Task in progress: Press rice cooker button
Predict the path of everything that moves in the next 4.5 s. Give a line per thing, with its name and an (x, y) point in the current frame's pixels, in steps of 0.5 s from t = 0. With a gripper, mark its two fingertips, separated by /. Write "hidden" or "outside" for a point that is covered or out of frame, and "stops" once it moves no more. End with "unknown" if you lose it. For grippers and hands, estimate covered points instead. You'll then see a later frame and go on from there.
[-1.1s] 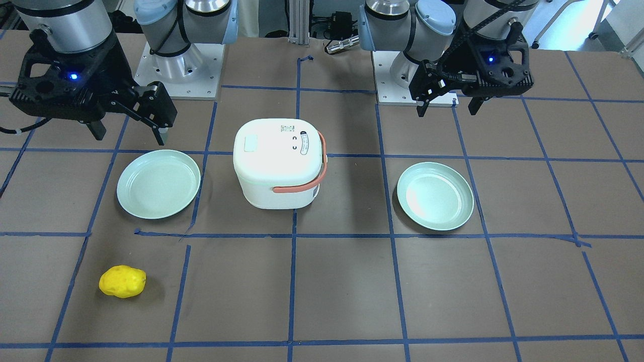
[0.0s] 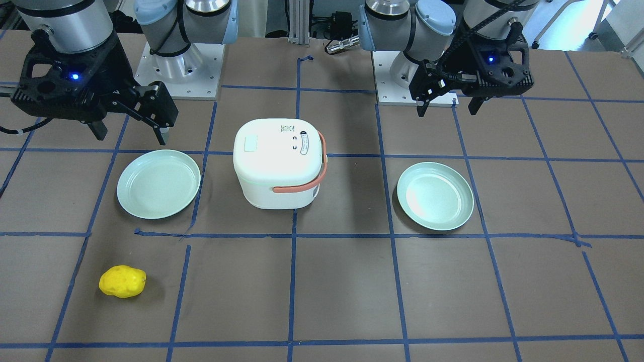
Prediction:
robot's right gripper: (162, 141)/(105, 136) (165, 141)/(109, 135) (191, 138)/(153, 136) (218, 136)/(216, 136) (245, 139)/(244, 139) (250, 144)/(250, 144) (252, 144)/(251, 144) (250, 146)/(248, 146) (225, 147)/(191, 146) (165, 140)/(110, 137)

